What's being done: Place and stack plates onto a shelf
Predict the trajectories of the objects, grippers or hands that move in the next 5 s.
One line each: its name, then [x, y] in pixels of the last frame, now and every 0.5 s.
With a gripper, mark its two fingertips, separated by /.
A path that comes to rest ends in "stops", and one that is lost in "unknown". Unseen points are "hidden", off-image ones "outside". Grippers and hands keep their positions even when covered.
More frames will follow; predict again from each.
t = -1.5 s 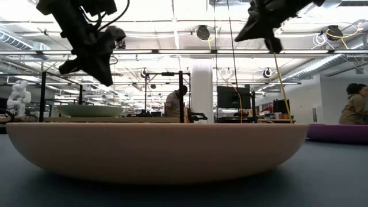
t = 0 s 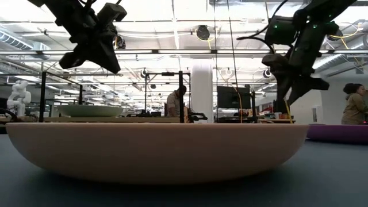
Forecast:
dark green plate: hidden hidden hidden [289, 95] [253, 65] [217, 45] [191, 25] [162, 29] [151, 45] [152, 62] [156, 75]
robot's left gripper: [117, 73]/[119, 71] [117, 72]/[119, 69] [118, 71]/[120, 68] [120, 68]/[121, 66] [118, 61]/[119, 58] [108, 39]/[110, 36] [106, 26]/[107, 24] [106, 29]/[107, 26] [103, 33]/[104, 31] stops
robot's right gripper: [276, 101]/[285, 105] [271, 122]/[278, 123] [282, 126]/[282, 126] [265, 73]/[265, 73] [232, 38]/[232, 38] [201, 19]/[201, 19] outside [153, 3]/[153, 3] [141, 26]/[141, 26] [146, 42]/[146, 42] [147, 55]/[147, 55]

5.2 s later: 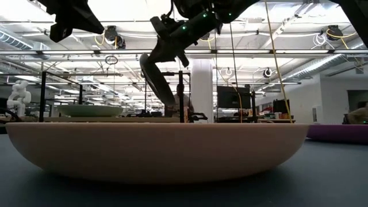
dark green plate: [157, 81] [156, 83] [155, 86] [156, 90] [157, 92] [157, 92] [156, 95] [159, 103] [162, 112] stops
robot's left gripper: [103, 33]/[104, 31] [103, 33]/[104, 30] [101, 36]/[102, 33] [101, 37]/[101, 35] [100, 37]/[101, 35] [100, 38]/[101, 35] [101, 37]/[102, 35] [101, 37]/[102, 34] [100, 37]/[101, 34] [101, 37]/[102, 35] [98, 41]/[99, 39]
robot's right gripper: [148, 61]/[148, 61] [148, 62]/[148, 62] [148, 74]/[148, 74] [153, 83]/[153, 83] [158, 89]/[158, 89] [158, 93]/[158, 93] [152, 87]/[152, 87] [155, 102]/[155, 102] [155, 101]/[156, 100] [154, 63]/[156, 63] [193, 18]/[196, 23]

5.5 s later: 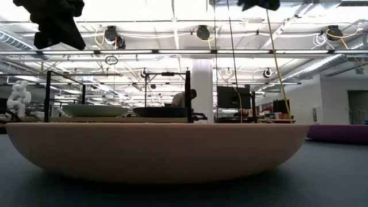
robot's left gripper: [84, 49]/[85, 47] [89, 44]/[90, 42] [94, 54]/[96, 52] [108, 63]/[110, 61] [110, 65]/[113, 63] [117, 59]/[119, 57] [121, 55]/[123, 53] stops
robot's right gripper: [239, 9]/[242, 15] [219, 58]/[221, 62] [220, 77]/[220, 77] [218, 105]/[218, 105] [205, 108]/[205, 108] [199, 106]/[199, 106] [198, 107]/[198, 107] [195, 107]/[195, 107] [195, 109]/[195, 109] [193, 109]/[193, 109] [216, 97]/[216, 97]

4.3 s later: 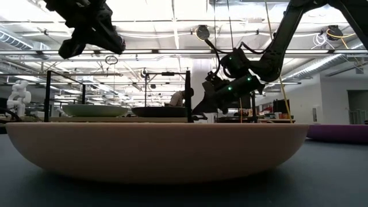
gray plate: hidden hidden hidden hidden hidden hidden hidden hidden hidden [225, 127] [236, 121]
robot's left gripper: [123, 53]/[125, 51] [124, 52]/[126, 49] [124, 54]/[126, 52] [121, 51]/[123, 49] [108, 58]/[109, 55] [101, 61]/[103, 58] [101, 62]/[102, 60] [102, 61]/[103, 59] [109, 55]/[110, 52] [112, 51]/[114, 48] [112, 51]/[114, 48]
robot's right gripper: [193, 112]/[193, 112] [203, 110]/[203, 110] [227, 70]/[227, 70] [238, 52]/[238, 52] [237, 81]/[237, 81] [239, 89]/[239, 90] [229, 80]/[230, 81] [233, 99]/[234, 99] [219, 121]/[219, 120] [224, 132]/[224, 131] [232, 122]/[232, 122]

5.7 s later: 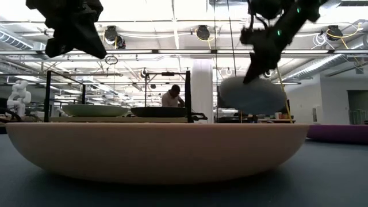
gray plate: [252, 95] [224, 62] [196, 29] [186, 17] [166, 18] [152, 41] [146, 62] [149, 77] [154, 87] [159, 95] [161, 102]
robot's left gripper: [104, 58]/[106, 56] [96, 59]/[97, 57] [95, 59]/[96, 56] [95, 59]/[96, 56] [95, 58]/[97, 56] [90, 55]/[92, 52] [84, 53]/[86, 50] stops
robot's right gripper: [243, 80]/[243, 80] [213, 33]/[213, 33] [188, 18]/[188, 18] [178, 6]/[178, 6] [159, 6]/[159, 6] [142, 29]/[143, 29] [139, 53]/[140, 53] [148, 76]/[148, 76] [154, 88]/[154, 88] [160, 94]/[160, 94] [161, 96]/[161, 95]

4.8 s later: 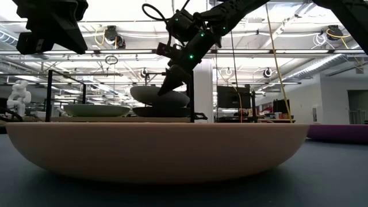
gray plate: [160, 97] [164, 109] stops
robot's left gripper: [84, 54]/[86, 51] [84, 53]/[86, 50] [85, 53]/[86, 49] [47, 34]/[47, 26] outside outside outside outside outside outside outside
robot's right gripper: [160, 94]/[160, 94] [163, 97]/[163, 96] [159, 61]/[160, 62] [192, 19]/[193, 23] outside/[227, 5] outside outside outside outside outside outside

